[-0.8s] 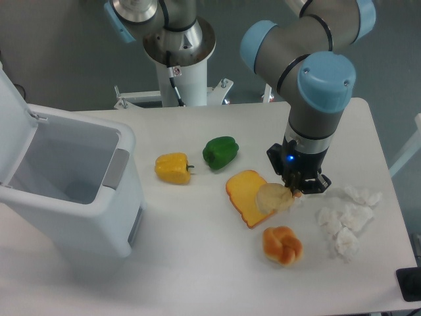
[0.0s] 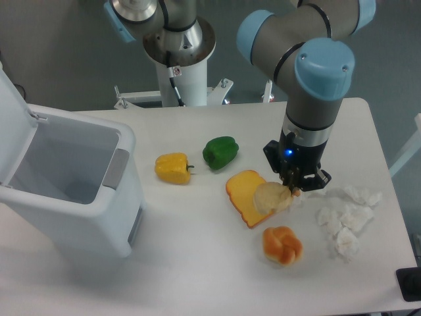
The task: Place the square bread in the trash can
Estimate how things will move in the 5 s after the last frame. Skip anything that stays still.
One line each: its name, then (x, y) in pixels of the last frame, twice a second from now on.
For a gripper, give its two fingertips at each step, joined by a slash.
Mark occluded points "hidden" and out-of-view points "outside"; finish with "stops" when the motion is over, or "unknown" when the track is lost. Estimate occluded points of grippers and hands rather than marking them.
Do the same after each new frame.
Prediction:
pale square bread: (274, 197) (229, 186) (168, 168) (106, 153) (64, 147) (43, 144) (48, 159) (56, 159) (56, 157) (56, 157) (65, 164)
gripper: (294, 193)/(287, 188) (264, 183)/(257, 179) (192, 164)/(185, 160) (119, 144)/(111, 139) (94, 148)/(81, 139) (95, 163)/(59, 135) (99, 176)/(63, 150) (109, 177)/(73, 151) (107, 173)/(72, 147) (104, 171)/(67, 145) (118, 177)/(80, 152)

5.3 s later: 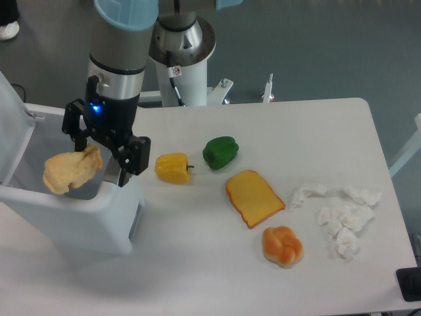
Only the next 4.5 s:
pale square bread: (72, 169) (72, 170) (64, 164) (56, 155) (57, 151) (74, 169) hidden hidden hidden hidden
gripper: (122, 180)/(83, 156) (123, 182)/(84, 157) (112, 177)/(74, 152) (100, 166)/(64, 141) (102, 165)/(65, 140) (96, 152)/(61, 127) (94, 153)/(59, 128) (153, 166)/(109, 145) (270, 192)/(230, 173) (297, 202)/(266, 177)

